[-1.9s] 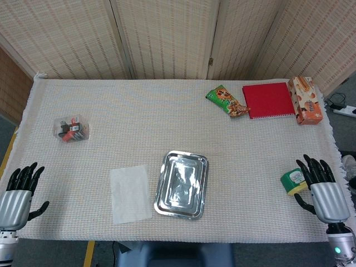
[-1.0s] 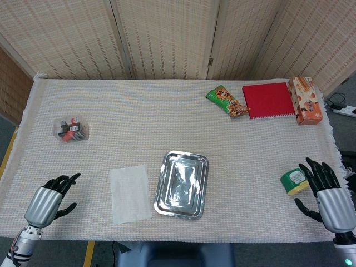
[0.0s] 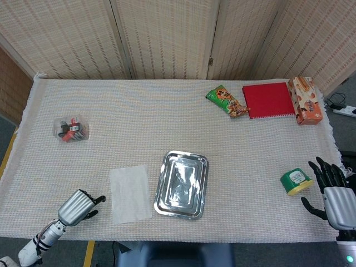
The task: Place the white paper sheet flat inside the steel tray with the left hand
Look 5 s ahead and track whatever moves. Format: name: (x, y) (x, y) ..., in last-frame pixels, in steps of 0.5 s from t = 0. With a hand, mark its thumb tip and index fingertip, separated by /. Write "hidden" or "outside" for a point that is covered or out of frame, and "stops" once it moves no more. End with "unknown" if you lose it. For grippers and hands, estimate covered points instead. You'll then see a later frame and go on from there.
white paper sheet: (131, 194) (131, 194) (131, 194) (132, 195) (133, 193) (131, 188) (145, 184) (167, 194) (176, 192) (180, 188) (183, 185)
left robot hand: (97, 211)/(104, 200) (102, 206)/(108, 197) (111, 201)/(117, 191) (120, 205)/(125, 195) (120, 202)/(122, 198) (116, 195)/(118, 190) (130, 190)/(132, 186) (154, 197)/(157, 195) (163, 195)/(165, 193) (167, 192)/(170, 189) (166, 189)/(179, 180)
right robot hand: (302, 197)/(309, 162) (303, 195)/(311, 160) (307, 193)/(317, 157) (314, 190)/(328, 154) (314, 189)/(329, 152) (312, 192)/(325, 154) (316, 191)/(331, 154) (317, 191)/(332, 154) (321, 190)/(337, 152) stops

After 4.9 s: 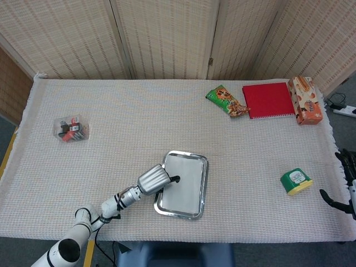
white paper sheet: (182, 185) (184, 186) (188, 185) (191, 184) (194, 184) (196, 185) (196, 185) (196, 185) (196, 185) (193, 185) (189, 185)
left robot hand: (166, 190)/(177, 181) (166, 189)/(184, 175) (171, 187)/(191, 173) (175, 187)/(197, 173) (171, 184)/(192, 170) (164, 186)/(183, 170) (170, 198)/(189, 184) (177, 202)/(194, 189) (178, 203)/(193, 191) (176, 203)/(189, 191) (173, 202)/(186, 190)
right robot hand: (320, 190)/(335, 153) (318, 190)/(332, 154) (317, 191)/(331, 154) (317, 192)/(332, 155) (318, 192)/(332, 155) (313, 193)/(325, 156) (314, 193)/(327, 156) (317, 193)/(332, 155) (320, 191)/(335, 153) stops

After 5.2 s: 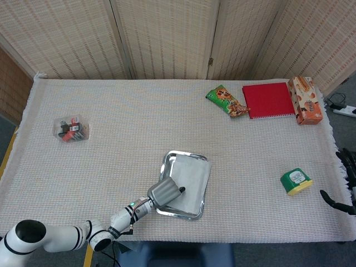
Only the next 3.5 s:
white paper sheet: (187, 185) (185, 185) (183, 185) (182, 186) (181, 187) (180, 191) stops
left robot hand: (172, 202)/(184, 189) (169, 202)/(180, 188) (168, 203)/(179, 190) (168, 204)/(179, 190) (168, 206)/(178, 192) (170, 210)/(180, 196) (170, 199)/(189, 180) (127, 186)/(147, 159)
right robot hand: (321, 191)/(337, 152) (320, 191)/(336, 154) (321, 193)/(336, 155) (320, 194)/(334, 156) (319, 195)/(333, 157) (319, 196)/(333, 157) (318, 196)/(332, 157) (313, 196)/(324, 157)

